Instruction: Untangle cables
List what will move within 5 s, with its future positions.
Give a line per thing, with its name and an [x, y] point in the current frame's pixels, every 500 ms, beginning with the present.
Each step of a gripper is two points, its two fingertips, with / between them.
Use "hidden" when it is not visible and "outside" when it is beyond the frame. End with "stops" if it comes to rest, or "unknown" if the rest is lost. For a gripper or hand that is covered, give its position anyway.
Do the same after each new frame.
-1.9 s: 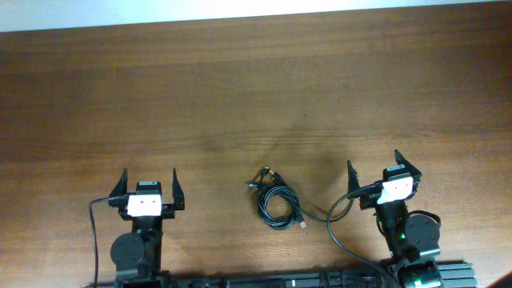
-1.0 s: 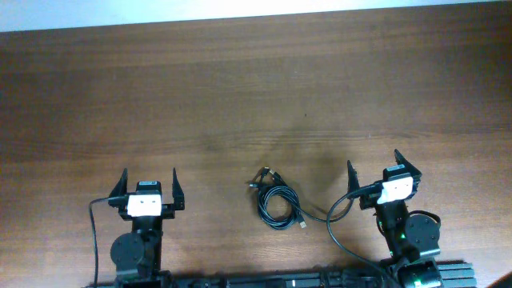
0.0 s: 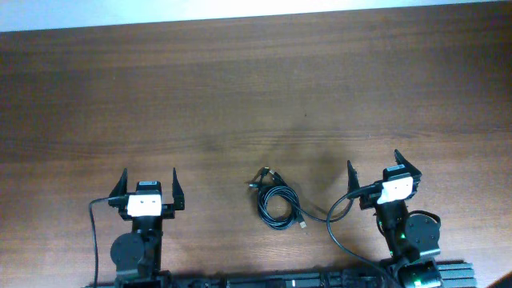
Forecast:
robot's left gripper: [128, 169]/[173, 169] [128, 169]/[173, 169] [128, 169]/[173, 169] [129, 169]/[174, 168] [122, 161]/[170, 162] [143, 130]/[187, 138] [213, 140]/[245, 161] [234, 162]/[263, 182] [251, 193]/[275, 204] [246, 198]/[278, 203] [255, 202]/[267, 203]

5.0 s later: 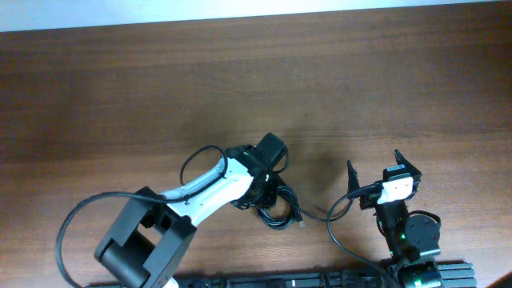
black cable bundle: [280, 202] [289, 190] [294, 151] [297, 121] [321, 127] [306, 133] [309, 123] [311, 113] [314, 110] [326, 125] [336, 127]
robot's left gripper: [255, 202]/[267, 203] [270, 190]/[272, 190] [287, 137]/[288, 139] [281, 108]/[282, 109] [312, 111]/[312, 112] [303, 116]/[303, 118] [312, 116]/[313, 118] [306, 102]/[307, 103] [296, 100]/[298, 102] [313, 115]/[314, 116] [323, 115]/[324, 117]
robot's right gripper: [351, 162]/[393, 152] [351, 162]/[393, 152] [351, 162]/[393, 152] [351, 158]/[395, 147] [366, 169]/[415, 151] [341, 182]/[378, 146] [332, 164]/[362, 137] [333, 157]/[363, 134] [337, 153]/[369, 132] [339, 148]/[364, 132] [346, 142]/[347, 141]

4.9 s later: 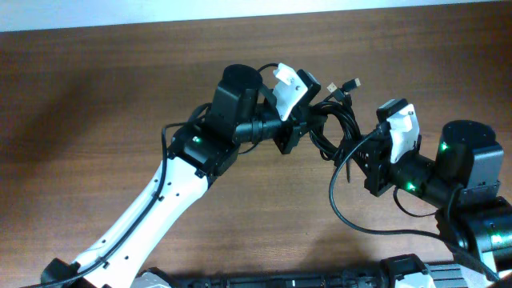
black cable bundle: [336, 128] [334, 125] [331, 121] [332, 106] [321, 107] [316, 113] [312, 121] [307, 117] [302, 111] [305, 120] [304, 112]
robot's left gripper: [324, 115]/[325, 117] [314, 109]/[318, 113] [299, 97]/[314, 111] [268, 99]/[297, 126] [278, 100]/[304, 132] [289, 99]/[310, 141] [290, 96]/[308, 130] [298, 109]/[299, 111] [284, 96]/[286, 97] [289, 102]/[290, 103] [302, 99]/[303, 101]
robot's right gripper: [346, 141]/[347, 141] [344, 142]/[345, 141] [344, 136]/[344, 136] [346, 121]/[346, 121] [335, 122]/[335, 122] [329, 130]/[329, 130] [324, 138]/[324, 137] [324, 139]/[324, 139] [326, 134]/[353, 107] [333, 122]/[364, 98] [320, 141]/[341, 110]

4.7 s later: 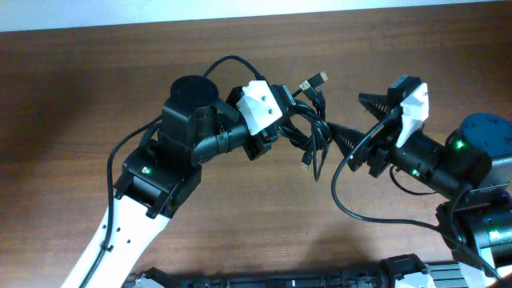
black cable bundle: [306, 124] [303, 104] [301, 85] [298, 77] [296, 71] [301, 76] [304, 79] [306, 87] [303, 109] [301, 127] [301, 129]
robot's left gripper: [295, 106]/[296, 108] [305, 92]/[306, 94] [284, 73]/[286, 74] [267, 65]/[269, 65] [291, 81]/[292, 80] [296, 86]/[297, 85] [298, 88]/[300, 87] [276, 91]/[316, 124] [252, 81]/[287, 123] [263, 92]/[294, 137] [282, 111]/[283, 113]
robot's right gripper: [327, 126]/[356, 100] [320, 145]/[339, 116] [322, 142]/[342, 118] [324, 141]/[343, 119] [319, 118]/[335, 99] [324, 103]/[330, 96] [326, 102]/[326, 101] [327, 106]/[328, 106] [319, 124]/[319, 124] [316, 126]/[316, 126] [315, 126]/[315, 126]

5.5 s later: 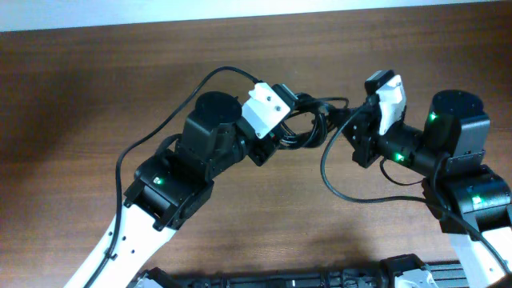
black cable bundle: [302, 121] [302, 117] [298, 115] [304, 126] [302, 121] [299, 116] [299, 114] [307, 120] [311, 119] [310, 114] [298, 105]
robot's left gripper: [283, 109]/[285, 110] [281, 107]/[282, 109] [278, 106]/[279, 107] [289, 115]/[290, 117] [279, 107]/[281, 108] [254, 91]/[255, 92] [279, 106]/[280, 107] [291, 114]/[292, 115] [298, 117]/[299, 118] [305, 118]/[306, 119] [283, 105]/[285, 107]
robot's right gripper: [334, 113]/[334, 113] [333, 116]/[347, 107] [319, 129]/[332, 112] [324, 119]/[324, 118] [329, 112]/[329, 112] [332, 114]/[348, 103] [326, 112]/[344, 96] [328, 102]/[345, 89] [330, 90]/[346, 78] [346, 92]/[364, 92] [358, 98]/[375, 102]

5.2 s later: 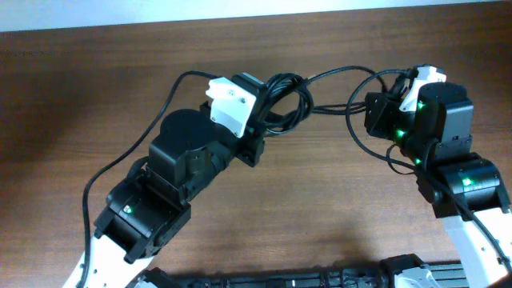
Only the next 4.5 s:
black cable bundle: [293, 101] [283, 93] [299, 108] [323, 138] [326, 158] [327, 169] [328, 171] [331, 167] [336, 144] [330, 140]
robot's left gripper: [267, 99]/[269, 100] [249, 93]/[251, 93] [285, 110]/[286, 111] [294, 119]/[295, 120] [304, 140]/[304, 142] [308, 145]/[308, 146] [314, 149]/[314, 151] [319, 134]/[316, 169] [264, 88]/[302, 124] [269, 94]/[311, 117]
robot's right gripper: [369, 97]/[386, 101] [352, 105]/[375, 104] [336, 130]/[364, 113] [331, 142]/[357, 120] [329, 153]/[353, 122] [326, 159]/[346, 126] [329, 155]/[336, 141] [334, 145]/[334, 144] [348, 119]/[348, 119] [340, 116]/[341, 116]

